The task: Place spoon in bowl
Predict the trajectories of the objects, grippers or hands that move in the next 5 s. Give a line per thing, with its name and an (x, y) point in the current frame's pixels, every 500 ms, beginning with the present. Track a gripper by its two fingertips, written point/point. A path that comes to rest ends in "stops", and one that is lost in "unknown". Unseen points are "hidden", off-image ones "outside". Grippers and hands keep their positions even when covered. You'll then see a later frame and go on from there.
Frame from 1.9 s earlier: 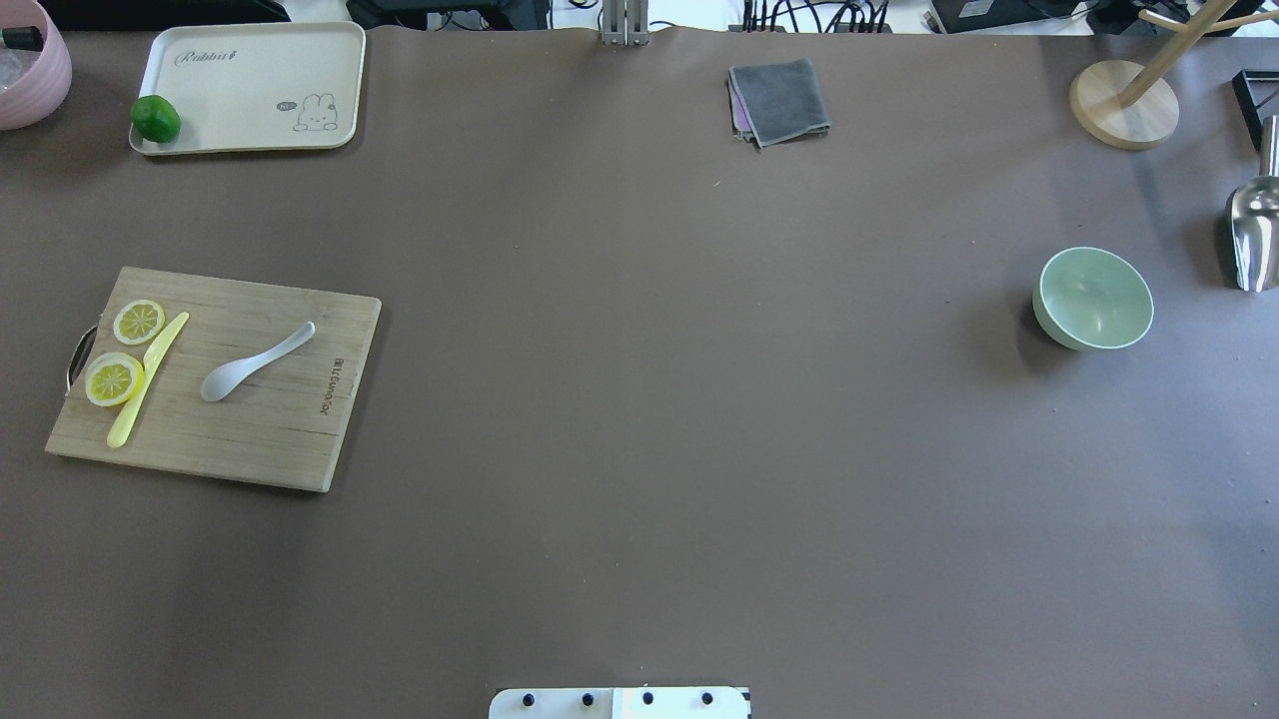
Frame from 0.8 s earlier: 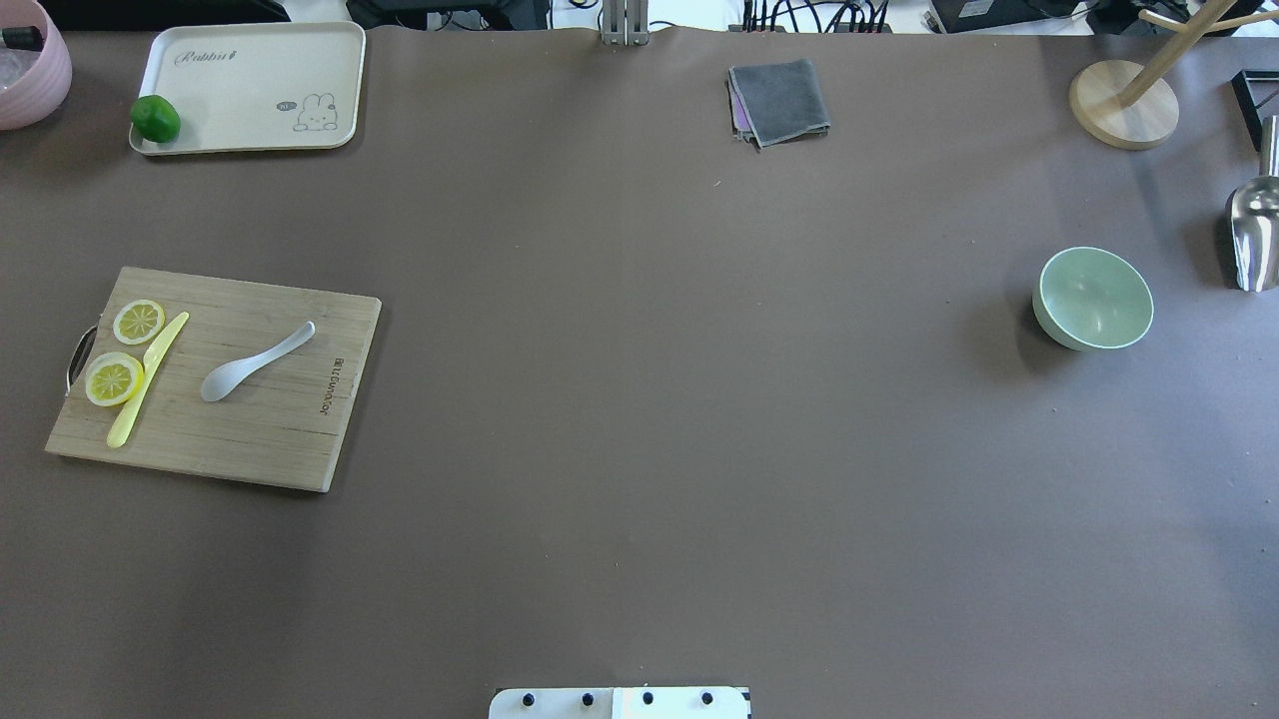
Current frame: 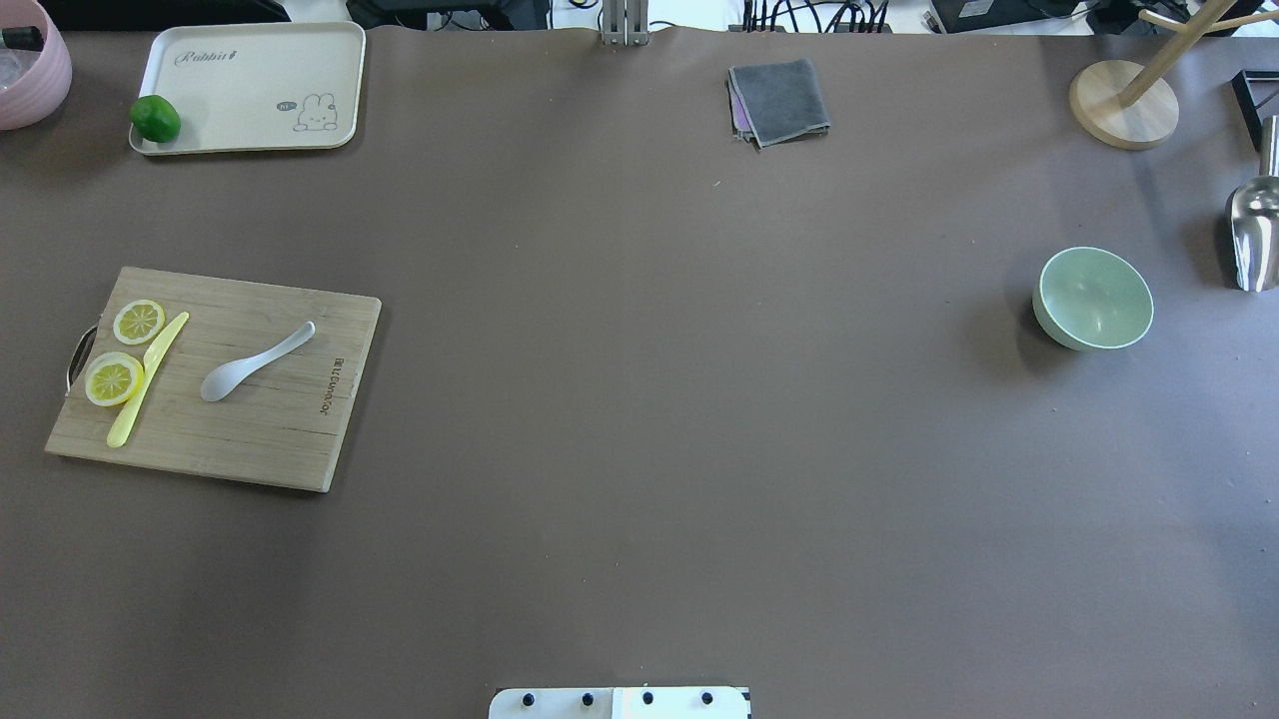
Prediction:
light green bowl: (1093, 300) (1093, 300) (1093, 300) (1093, 300) (1093, 300) (1093, 300) (1091, 305) (1074, 290) (949, 245) (769, 234) (632, 273)
robot's left gripper: outside outside outside outside/(17, 219) outside/(46, 213) outside/(47, 214) outside/(48, 216) stops
robot's right gripper: outside outside outside (1237, 248)/outside (1151, 260)/(1215, 259) (1120, 291)/(1184, 288) (1114, 309)/(1156, 307) (1119, 304)/(1122, 304) (1005, 241)/(1008, 242) (811, 252)/(814, 253) (685, 293)/(688, 294)

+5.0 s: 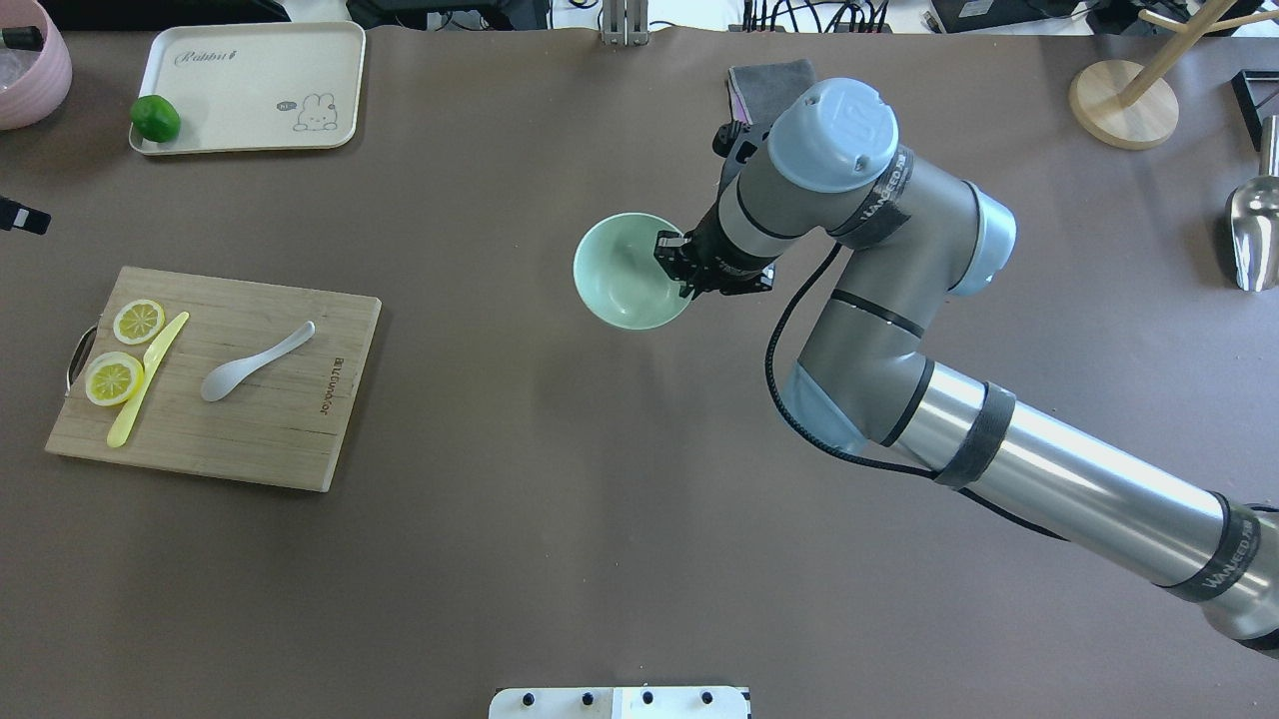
light green bowl: (633, 270) (608, 326) stops
white ceramic spoon: (254, 364) (254, 364) (254, 364) (254, 364) (254, 364) (254, 364) (254, 363) (261, 359) (334, 334) (406, 309) (481, 287)
robot's left gripper: outside/(52, 225) outside/(53, 226) (11, 205)/(69, 234) (128, 253)/(176, 294) (206, 301)/(247, 349) (217, 335)/(255, 384) (214, 348)/(247, 391) (229, 364)/(245, 384) (240, 374)/(254, 393) (257, 336)/(271, 355) (462, 300)/(481, 314)
robot's right gripper: (690, 289)/(694, 290) (660, 334)/(663, 335) (647, 308)/(702, 322) (735, 256)/(812, 272) (871, 230)/(946, 231) (942, 221)/(1015, 220) (950, 224)/(1023, 224) (951, 225)/(1025, 225) (958, 225)/(1032, 226) (961, 224)/(1036, 225) (999, 222)/(1074, 222)

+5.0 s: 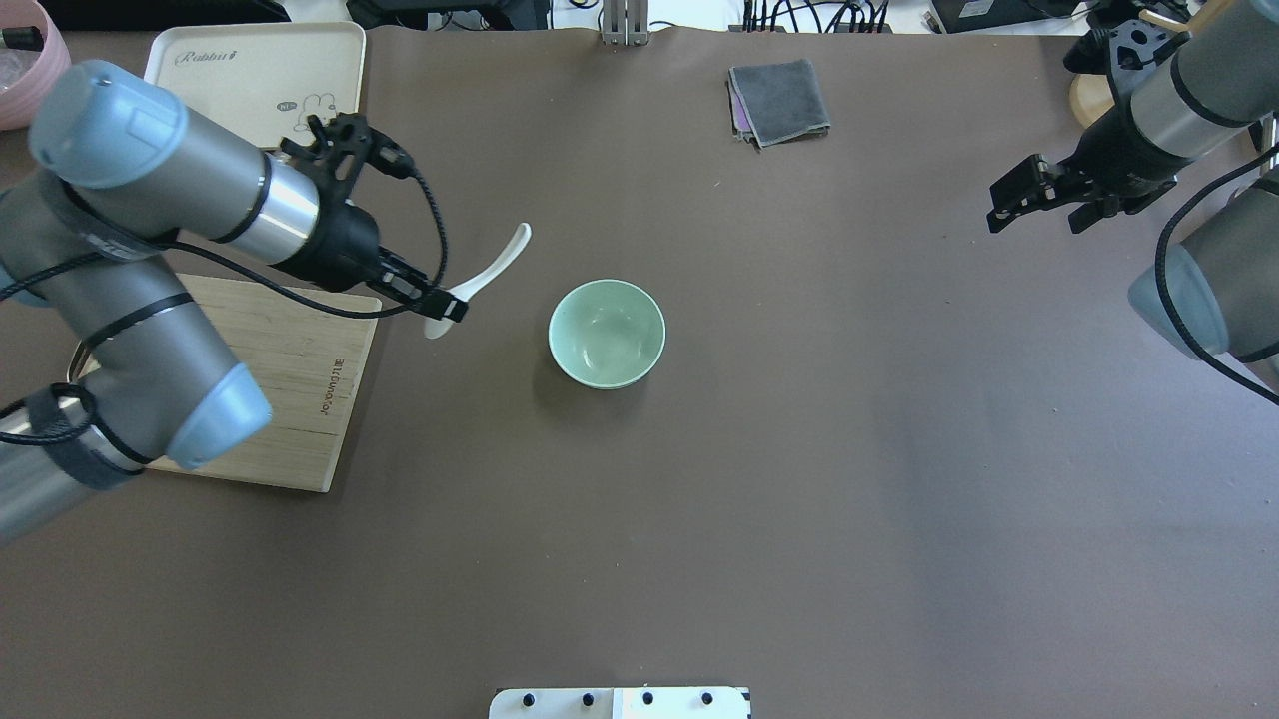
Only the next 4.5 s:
white ceramic spoon: (474, 286) (582, 302) (625, 318) (626, 328) stops
robot's left gripper: (445, 299)/(464, 313) (604, 319)/(628, 330) (582, 322)/(605, 334) (550, 301)/(606, 328) (342, 228)/(400, 263) outside/(19, 189) outside outside outside outside
robot's right gripper: (993, 223)/(1069, 223) (1117, 197)/(1196, 198) (1209, 205)/outside outside outside outside outside outside stops

